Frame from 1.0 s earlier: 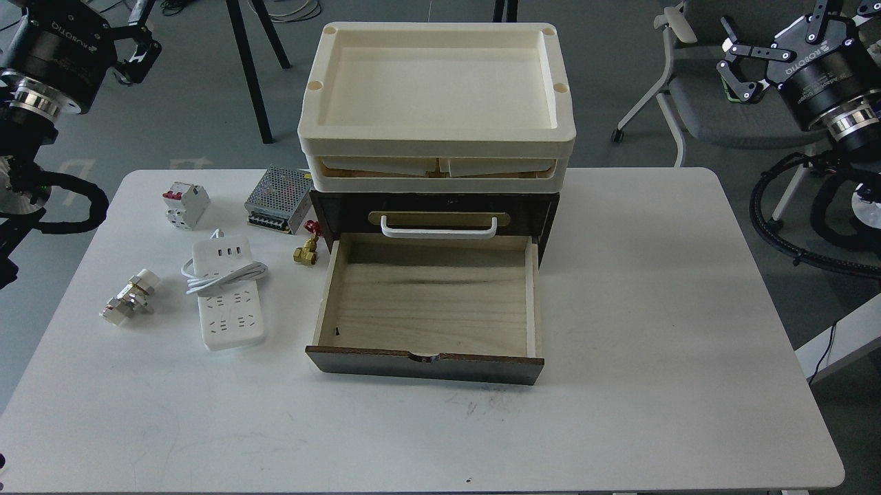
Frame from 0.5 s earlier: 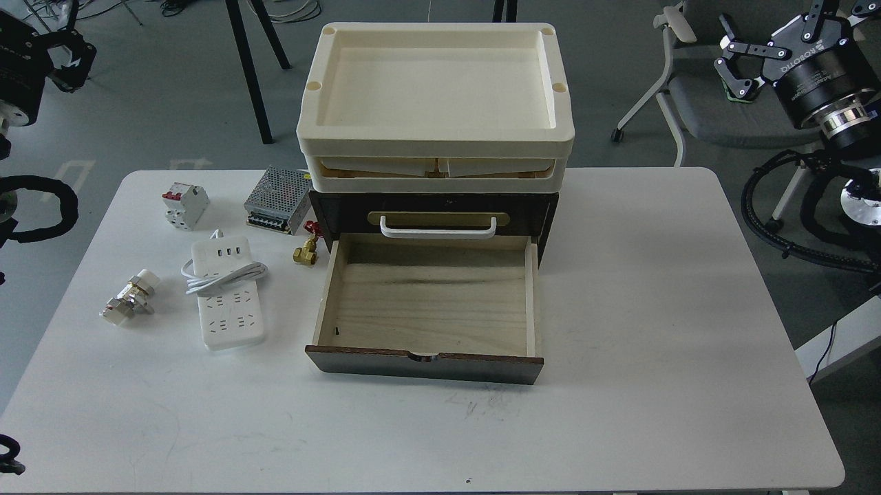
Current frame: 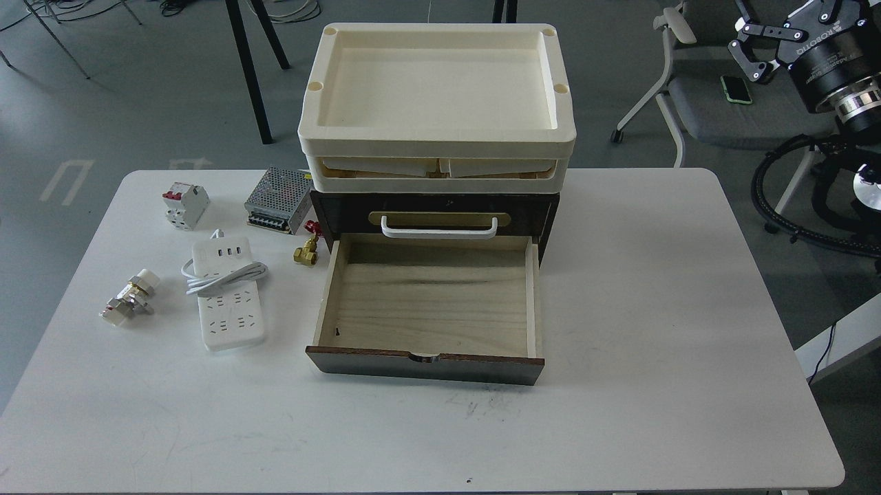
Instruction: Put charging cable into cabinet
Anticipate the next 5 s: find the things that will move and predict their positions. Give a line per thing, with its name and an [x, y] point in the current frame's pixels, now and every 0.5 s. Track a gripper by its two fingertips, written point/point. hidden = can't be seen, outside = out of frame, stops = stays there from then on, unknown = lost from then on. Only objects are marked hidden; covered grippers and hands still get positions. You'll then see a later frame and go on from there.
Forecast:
white power strip with coiled cable: [227, 290] [227, 290] [227, 290] [227, 289] [229, 281] [231, 272] [272, 275] [357, 286] [405, 293] [406, 300] [406, 303]
robot's left gripper: outside outside/[156, 23] [238, 260]/[196, 233] [255, 280]/[221, 256] [240, 277]/[234, 272] [227, 248]/[227, 248] [229, 248]/[229, 248] [368, 244]/[368, 244] [388, 263]/[388, 263] [396, 277]/[384, 278] [401, 277]/[378, 281]
robot's right gripper: outside outside outside/[770, 7] outside/[782, 13] outside/[782, 22] outside/[792, 25] outside/[812, 28] outside/[819, 28] outside/[829, 31] outside/[836, 37] outside/[839, 40]

